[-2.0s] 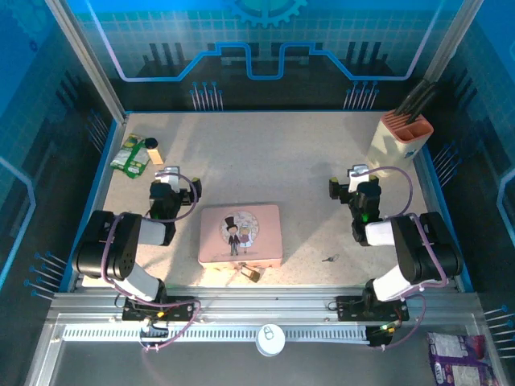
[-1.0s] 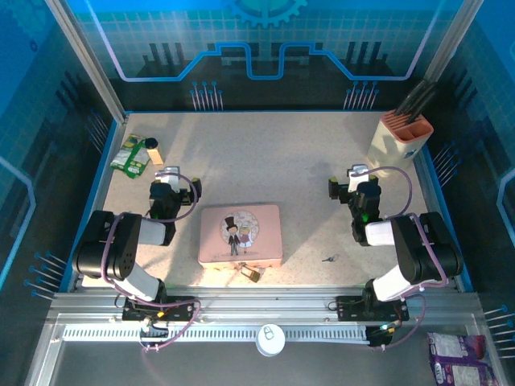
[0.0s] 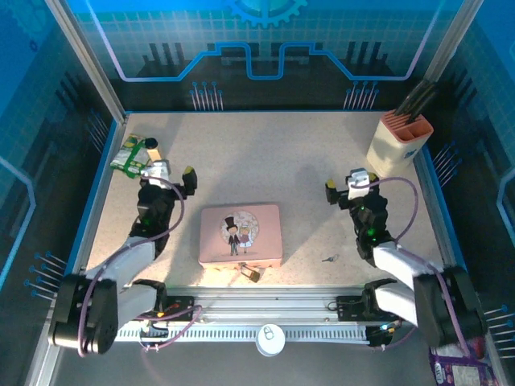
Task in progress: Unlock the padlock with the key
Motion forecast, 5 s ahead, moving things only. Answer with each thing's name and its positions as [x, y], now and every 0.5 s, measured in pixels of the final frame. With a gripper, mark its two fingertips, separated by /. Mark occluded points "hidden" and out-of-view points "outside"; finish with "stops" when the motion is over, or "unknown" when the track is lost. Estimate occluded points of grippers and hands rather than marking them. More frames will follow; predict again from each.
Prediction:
robot's left gripper: [159, 170]/[188, 168] [144, 192]/[168, 176] [185, 205]/[208, 198] [206, 215]/[232, 220] [198, 214]/[224, 221] stops
robot's right gripper: [333, 180]/[362, 174] [347, 167]/[376, 168] [343, 188]/[371, 191] [315, 225]/[341, 224] [319, 248]/[338, 250] [325, 254]/[337, 255] [328, 253]/[339, 255] [327, 255]/[335, 257] [323, 256]/[333, 258] [324, 259]/[332, 261] [323, 259]/[329, 261]

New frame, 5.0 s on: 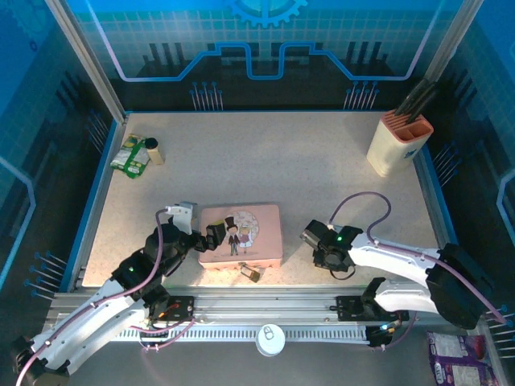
small metal key: hidden hidden hidden hidden hidden hidden [286, 187] [277, 187] stops
robot's left gripper: [196, 215]/[222, 221] [196, 215]/[222, 221] [196, 215]/[222, 221] [196, 215]/[222, 222] [196, 215]/[222, 222] [196, 215]/[222, 222] [223, 207]/[243, 212] [252, 200]/[264, 202] [265, 190]/[270, 190] [271, 188]/[273, 188] [271, 188]/[274, 189]
robot's right gripper: [323, 259]/[330, 261] [323, 257]/[326, 258] [319, 254]/[323, 255] [317, 256]/[325, 258] [318, 253]/[320, 254] [316, 248]/[317, 249] [293, 194]/[293, 194] [274, 184]/[274, 184] [274, 187]/[275, 187] [278, 188]/[278, 188] [279, 188]/[280, 188]

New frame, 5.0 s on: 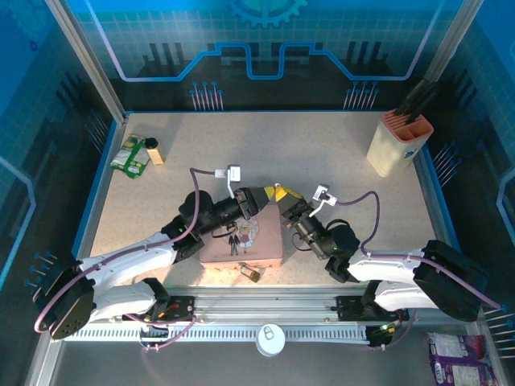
small metal key: [276, 187] [278, 187] [273, 181] hidden hidden hidden hidden [273, 204] [278, 206] stops
robot's left gripper: [271, 188]/[274, 189] [275, 192]/[276, 192] [271, 188]/[271, 188] [260, 182]/[260, 183] [257, 204]/[257, 205] [259, 202]/[259, 202] [253, 196]/[253, 196] [260, 202]/[259, 203] [272, 205]/[272, 205] stops
robot's right gripper: [280, 188]/[280, 188] [281, 187]/[281, 187] [289, 187]/[291, 187] [320, 193]/[328, 196] [305, 203]/[312, 207] [300, 203]/[305, 206] [302, 203]/[308, 207] [296, 203]/[301, 207] [285, 202]/[287, 207] stops

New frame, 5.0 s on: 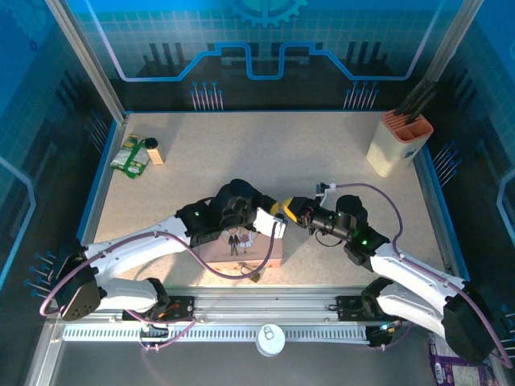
small metal key: [282, 204] [281, 202] [278, 197] [275, 195] [274, 194] [267, 194] [273, 194] [271, 192] [268, 190] [271, 191] [285, 197]
robot's left gripper: [276, 205]/[276, 205] [268, 189]/[271, 203] [260, 183]/[270, 189] [262, 193]/[270, 192] [269, 192]/[270, 191] [263, 191]/[263, 191] [269, 193]/[269, 193] [268, 194]/[268, 194] [264, 187]/[264, 187] [265, 186]/[265, 186] [224, 193]/[242, 194]
robot's right gripper: [284, 203]/[284, 205] [285, 200]/[285, 200] [283, 194]/[283, 194] [278, 192]/[278, 192] [278, 191]/[278, 191] [281, 189]/[283, 191] [276, 190]/[277, 191] [272, 189]/[272, 189] [271, 190]/[271, 190] [272, 190]/[272, 190] [293, 188]/[293, 188]

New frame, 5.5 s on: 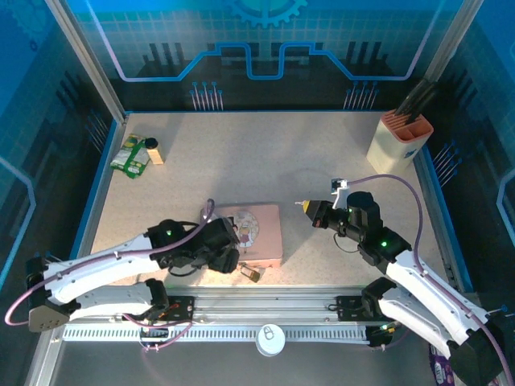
small metal key: [301, 203] [301, 207] [302, 210] [302, 211] [302, 213] [299, 215] [298, 216] [297, 216] [295, 216] [294, 217] [292, 222]
brass padlock: [251, 273] [250, 267] [248, 259] [252, 235] [253, 229] [253, 229] [253, 228] [257, 225] stops
pink tin box with cartoon couple: [241, 236] [244, 227] [248, 217] [257, 197] [258, 194] stops
robot's left gripper: [208, 252]/[231, 259] [214, 266]/[236, 269] [224, 246]/[245, 248] [240, 218]/[260, 218] [237, 225]/[256, 230] [237, 232]/[253, 239] [242, 235]/[254, 240] [250, 232]/[258, 235] [256, 230]/[261, 232] stops
robot's right gripper: [306, 204]/[306, 204] [307, 210]/[307, 210] [307, 210]/[307, 211] [308, 211]/[308, 212] [307, 213]/[307, 213] [303, 216]/[304, 216] [302, 217]/[303, 217] [301, 216]/[302, 216] [300, 217]/[300, 217] [299, 217]/[300, 217] [296, 222]/[297, 222]

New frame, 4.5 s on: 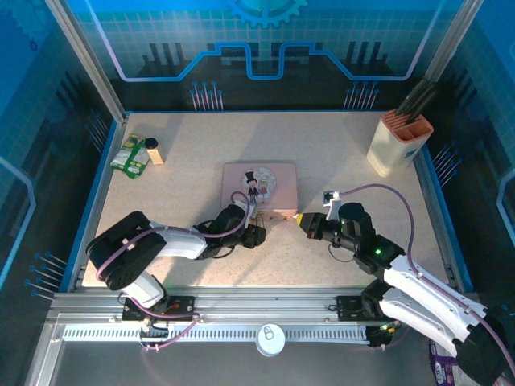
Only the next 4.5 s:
small metal key: [295, 216] [292, 221] [291, 231] [289, 234] [287, 235] [280, 232] stops
brass padlock: [260, 226] [260, 224] [259, 224] [262, 222] stops
robot's left gripper: [256, 231]/[264, 233] [260, 230]/[264, 231] [259, 231]/[261, 231] [263, 228]/[265, 228] [268, 222]/[269, 221] [268, 220]/[270, 219] [268, 222]/[270, 220] stops
robot's right gripper: [299, 217]/[299, 217] [297, 221]/[297, 221] [296, 231]/[296, 231] [295, 235]/[295, 235] [291, 236]/[291, 237] [284, 233]/[284, 233] [284, 229]/[285, 230] [284, 231]/[284, 231] stops

